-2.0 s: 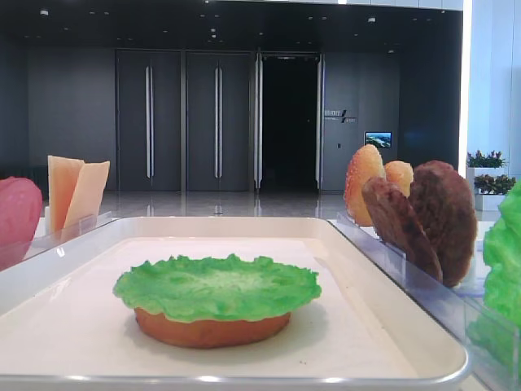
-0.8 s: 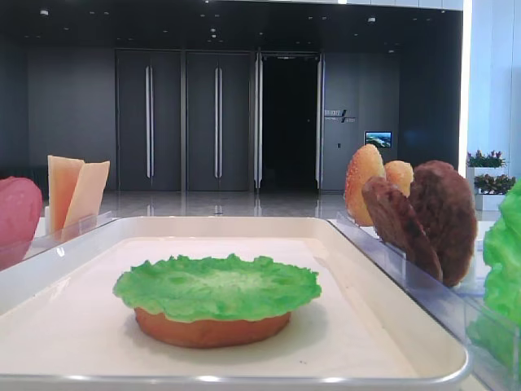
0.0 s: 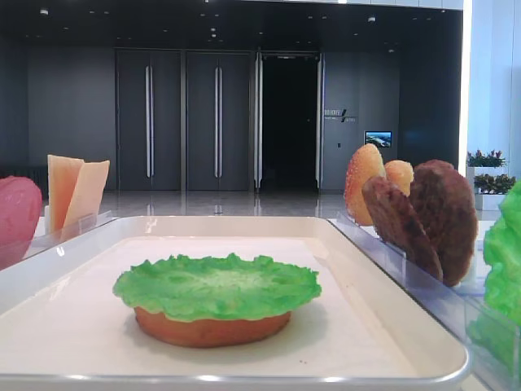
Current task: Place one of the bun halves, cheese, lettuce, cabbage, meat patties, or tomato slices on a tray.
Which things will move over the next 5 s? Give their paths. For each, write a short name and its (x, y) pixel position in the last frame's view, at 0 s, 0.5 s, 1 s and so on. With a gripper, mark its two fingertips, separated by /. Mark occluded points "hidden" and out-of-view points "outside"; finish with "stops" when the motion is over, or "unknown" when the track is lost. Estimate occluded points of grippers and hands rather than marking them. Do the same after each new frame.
red tomato slice: (7, 225) (7, 225) (7, 225) (7, 225) (7, 225) (6, 225) (5, 219) (9, 201) (14, 182) (24, 131) (38, 105)
robot's left gripper: outside outside (9, 110)/(60, 108) (8, 141)/(60, 142) (4, 191)/(55, 195) outside/(43, 232) outside/(36, 233) (9, 226)/(15, 228) (16, 182)/(22, 183) (17, 106)/(24, 106) (44, 105)/(51, 105)

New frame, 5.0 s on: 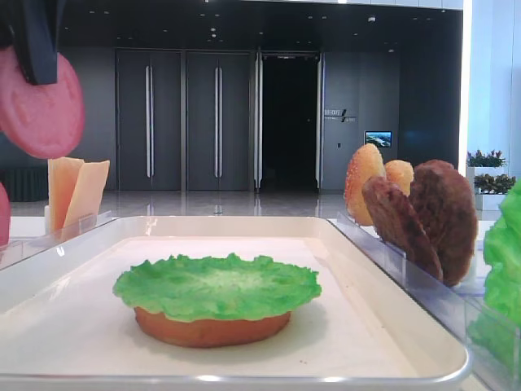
red tomato slice: (39, 103) (123, 122) (193, 138) (223, 146) (259, 121) (256, 151) (246, 191) (247, 195) (242, 205) (239, 247) (232, 253)
robot's left gripper: (49, 104)/(56, 104) (115, 101)/(122, 100) (207, 147)/(215, 146) (227, 151)/(235, 150) (266, 123)/(273, 118) (232, 129)/(238, 122) (244, 198)/(249, 191) (245, 203)/(250, 196) (241, 207)/(246, 200) (236, 252)/(241, 246) (211, 274)/(230, 255)

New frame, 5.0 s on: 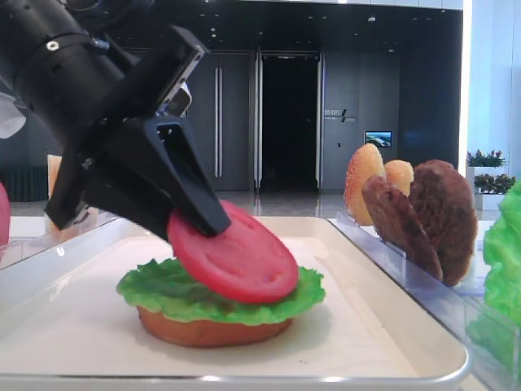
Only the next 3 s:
red tomato slice: (233, 251) (219, 274) (215, 280) stops
robot's left gripper: (221, 265)/(234, 252) (148, 228)/(201, 178) (9, 119)/(61, 85) outside outside outside outside

